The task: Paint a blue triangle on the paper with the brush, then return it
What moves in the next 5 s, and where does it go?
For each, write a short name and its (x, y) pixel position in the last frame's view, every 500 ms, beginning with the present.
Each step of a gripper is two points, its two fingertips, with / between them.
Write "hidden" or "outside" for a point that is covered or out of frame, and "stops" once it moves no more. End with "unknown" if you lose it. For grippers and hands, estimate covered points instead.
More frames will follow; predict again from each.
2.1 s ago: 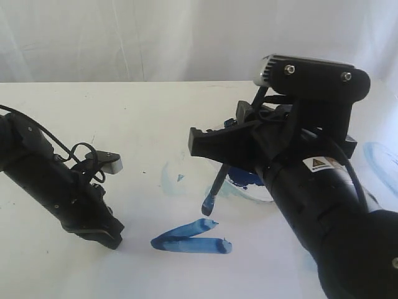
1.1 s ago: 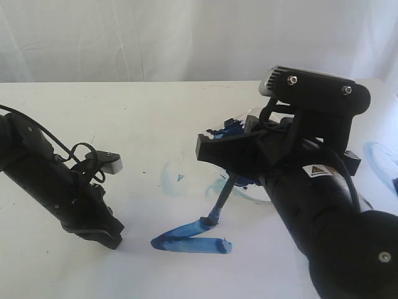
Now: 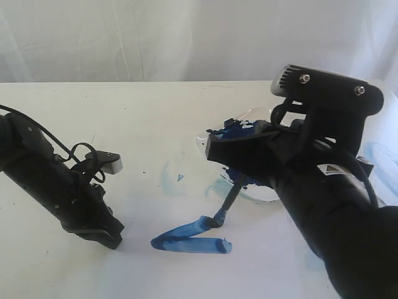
black paintbrush: (251, 164) (268, 166) (276, 166) (284, 164) (298, 167) (315, 156) (287, 160) (258, 164) (268, 169) (266, 170) (266, 174)
robot's right gripper: (259, 127)/(268, 128) (277, 132)/(287, 134) (283, 132)/(293, 133) (289, 129)/(299, 130) (306, 134)/(315, 136) (324, 122)/(334, 124) (252, 128)/(262, 126) (258, 130)/(267, 129) (269, 137)/(278, 135) (268, 141)/(277, 139) (265, 137)/(274, 136)

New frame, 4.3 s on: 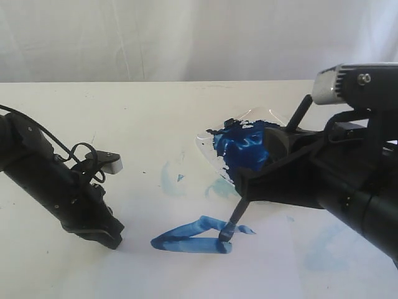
black paintbrush: (266, 168) (266, 172) (266, 177) (273, 180) (288, 181) (311, 177) (298, 176) (275, 180) (291, 183) (314, 178) (320, 168)
robot's right gripper: (267, 135)/(276, 134) (266, 137)/(275, 136) (266, 139)/(275, 138) (274, 146)/(283, 145) (290, 150)/(299, 150) (319, 146)/(328, 146) (304, 133)/(314, 133) (275, 147)/(284, 146) (296, 152)/(305, 152) (320, 149)/(330, 149) (331, 145)/(341, 145)

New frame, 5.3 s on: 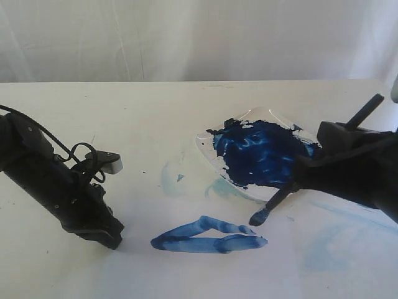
black paintbrush: (317, 160) (303, 166) (319, 174) (324, 175) (329, 169) (332, 159) (333, 128) (334, 92) (335, 57) (286, 59) (271, 67)
robot's left gripper: (117, 244)/(118, 245) (117, 244)/(118, 245) (117, 244)/(118, 245) (117, 244)/(118, 245) (117, 244)/(118, 245) (119, 239)/(120, 239) (108, 167)/(109, 168) (81, 143)/(83, 144) (78, 141)/(80, 142) stops
robot's right gripper: (324, 129)/(334, 129) (308, 135)/(318, 135) (324, 145)/(333, 146) (328, 147)/(337, 147) (345, 137)/(354, 138) (372, 118)/(382, 119) outside outside outside outside (310, 21)/(313, 26)

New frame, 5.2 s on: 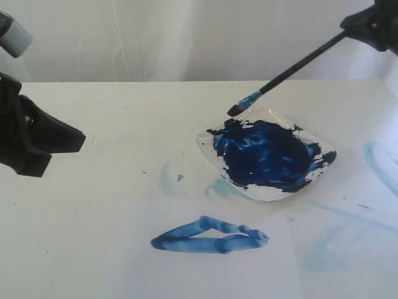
black paintbrush: (294, 69) (297, 103) (296, 121) (294, 127) (295, 131) stops
robot's left gripper: (78, 142)/(80, 143) (81, 146)/(83, 147) (81, 145)/(83, 146) (81, 145)/(83, 146) (81, 144)/(83, 145) (81, 145)/(83, 146) (83, 143)/(85, 144) (85, 142)/(87, 143) (78, 127)/(81, 128) (78, 126)/(80, 127) (69, 115)/(71, 116)
robot's right gripper: (344, 28)/(347, 33) (342, 91)/(343, 96) (334, 100)/(335, 105) (326, 114)/(327, 119) (331, 118)/(332, 123) (335, 112)/(344, 140) (378, 110)/(382, 115) (366, 98)/(366, 98) outside outside outside

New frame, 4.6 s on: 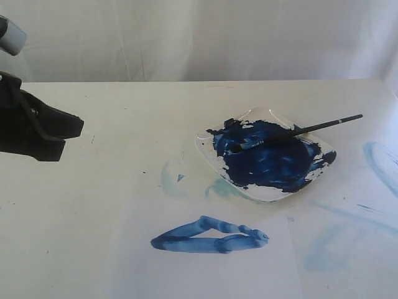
robot's left gripper: (78, 126)/(80, 127) (57, 113)/(59, 114) outside outside outside outside stops

